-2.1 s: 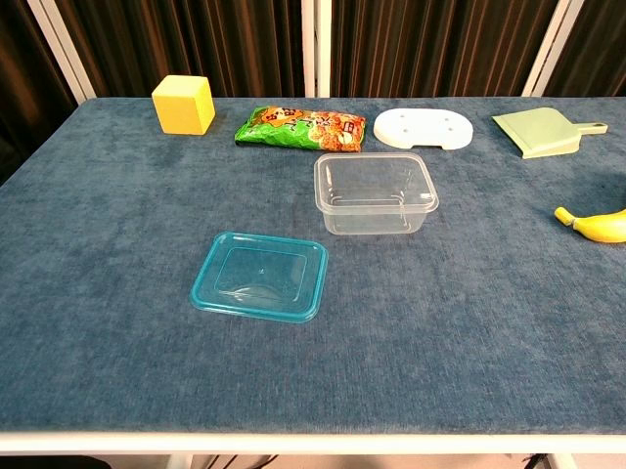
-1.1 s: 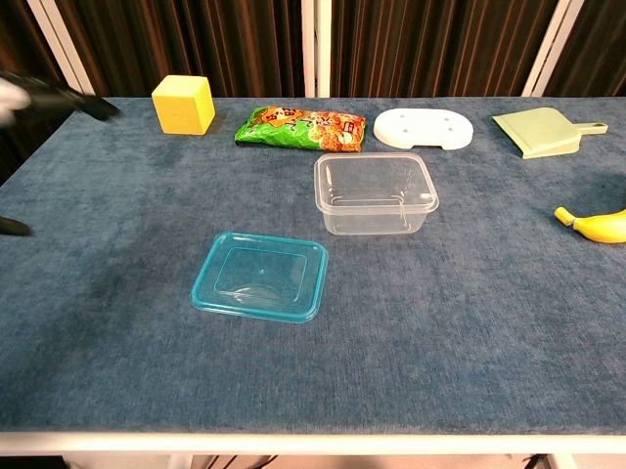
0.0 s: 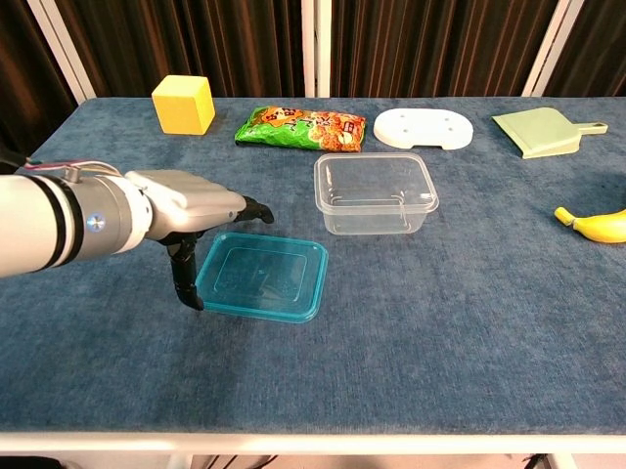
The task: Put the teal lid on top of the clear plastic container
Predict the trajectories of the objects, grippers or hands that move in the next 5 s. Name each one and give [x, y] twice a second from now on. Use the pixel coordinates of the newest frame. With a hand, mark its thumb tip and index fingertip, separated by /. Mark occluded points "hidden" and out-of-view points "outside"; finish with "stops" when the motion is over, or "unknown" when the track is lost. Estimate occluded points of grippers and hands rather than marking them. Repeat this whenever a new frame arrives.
teal plastic lid: [260, 277] [262, 277] [269, 278] [315, 286] [318, 248] [277, 215] [304, 171] [362, 150] [373, 158] [368, 166] [366, 168]
clear plastic container: [375, 192] [375, 192] [375, 192] [375, 192] [368, 184] [362, 184] stops
five-fingered robot hand: [201, 308]/[271, 221] [204, 317]/[273, 232] [209, 319]/[278, 233] [247, 323]/[327, 237] [255, 283]/[326, 204] [220, 251]/[285, 175] [242, 205]/[315, 130] [299, 170]/[377, 116] [311, 174]/[385, 126] [309, 181]/[379, 137] [307, 181]/[377, 139]

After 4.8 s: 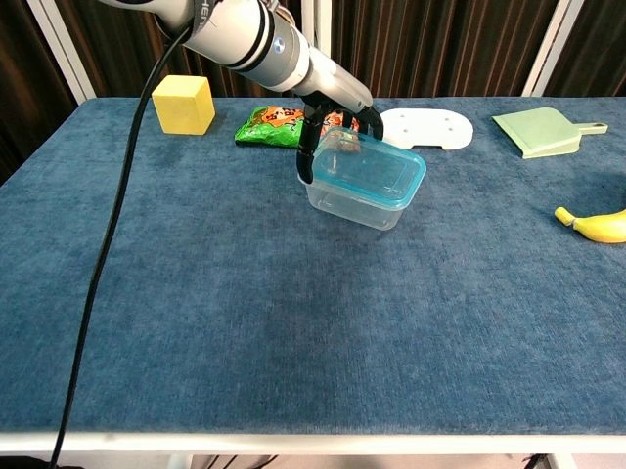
five-fingered robot hand: [309, 182]/[379, 138] [304, 180]/[376, 140] [311, 170]/[384, 115] [290, 189]/[358, 138] [289, 200]/[354, 148] [280, 198]/[350, 139] [246, 230]/[325, 170] [247, 241]/[322, 181] [287, 249]/[366, 188] [306, 257]/[385, 194] [281, 229]/[351, 159]

